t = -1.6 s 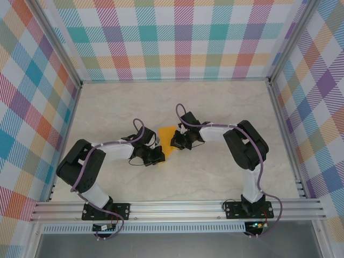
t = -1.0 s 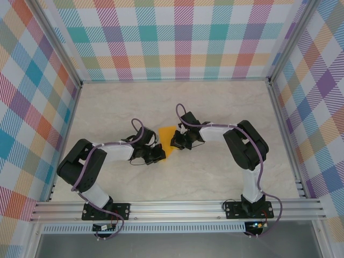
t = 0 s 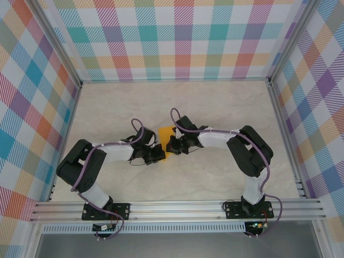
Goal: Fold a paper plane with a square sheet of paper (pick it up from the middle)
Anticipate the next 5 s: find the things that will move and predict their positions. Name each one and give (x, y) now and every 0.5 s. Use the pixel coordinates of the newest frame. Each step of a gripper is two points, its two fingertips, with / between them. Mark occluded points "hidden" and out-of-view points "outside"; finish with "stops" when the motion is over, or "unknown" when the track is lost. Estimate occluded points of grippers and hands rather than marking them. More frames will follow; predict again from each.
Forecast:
robot's left gripper: (165, 158)/(165, 158) (164, 158)/(164, 158) (164, 159)/(164, 158) (163, 159)/(164, 159) (163, 159)/(163, 159) (163, 159)/(163, 159) (163, 154)/(165, 153) (164, 149)/(164, 149) stops
robot's right gripper: (167, 152)/(167, 152) (168, 154)/(168, 154) (165, 153)/(165, 153) (167, 153)/(167, 153) (170, 149)/(170, 149) (179, 140)/(179, 140) (182, 132)/(186, 134) (177, 137)/(183, 141) (173, 143)/(179, 146) stops

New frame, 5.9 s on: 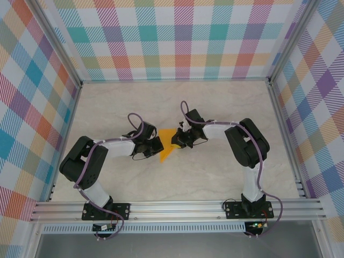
orange folded paper: (169, 142) (178, 132) (184, 137) (181, 143) (178, 144) stops
robot's left gripper: (161, 149)/(162, 149) (153, 140)/(162, 136) (147, 133)/(161, 130) (155, 139)/(166, 143) (166, 142)/(173, 147) (169, 144)/(173, 147) (171, 146)/(173, 147) (174, 147)/(174, 147) (173, 149)/(174, 149) stops
robot's right gripper: (171, 145)/(171, 145) (177, 135)/(177, 135) (186, 131)/(186, 131) (180, 142)/(180, 142) (175, 140)/(175, 140) (175, 141)/(175, 141) (174, 139)/(177, 142) (177, 135)/(184, 140) (176, 140)/(182, 144) (177, 144)/(183, 148) (178, 143)/(184, 147)

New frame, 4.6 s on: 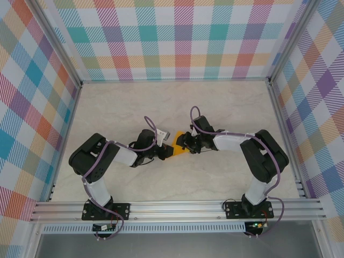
robot's left gripper: (174, 149)/(175, 150) (174, 150)/(175, 151) (173, 150)/(176, 150) (173, 149)/(175, 149) (169, 147)/(173, 147) (165, 143)/(169, 142) (169, 144)/(171, 143) (173, 147)/(173, 147) (173, 151)/(174, 151) (173, 152)/(173, 151) (170, 149)/(173, 148)

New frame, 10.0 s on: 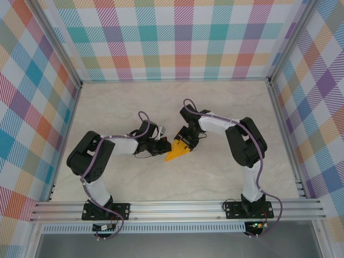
robot's right gripper: (178, 144)/(186, 150) (178, 145)/(186, 150) (179, 146)/(186, 150) (179, 146)/(186, 150) (180, 146)/(186, 151) (180, 146)/(186, 151) (181, 147)/(186, 150) (181, 147)/(186, 151) (179, 144)/(185, 148) (177, 140)/(179, 141) (177, 142)/(179, 143)

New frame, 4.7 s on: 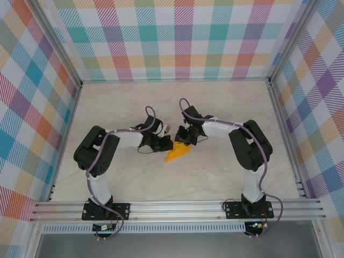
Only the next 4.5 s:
robot's left gripper: (173, 149)/(173, 149) (173, 148)/(174, 148) (168, 147)/(171, 147) (167, 151)/(171, 151) (168, 153)/(170, 153) stops
robot's right gripper: (176, 142)/(178, 143) (178, 142)/(179, 143) (178, 142)/(179, 143) (177, 142)/(178, 143) (177, 142)/(179, 143) (178, 142)/(179, 143) (176, 140)/(178, 141) (171, 144)/(173, 145) (171, 148)/(173, 148) (173, 145)/(174, 146)

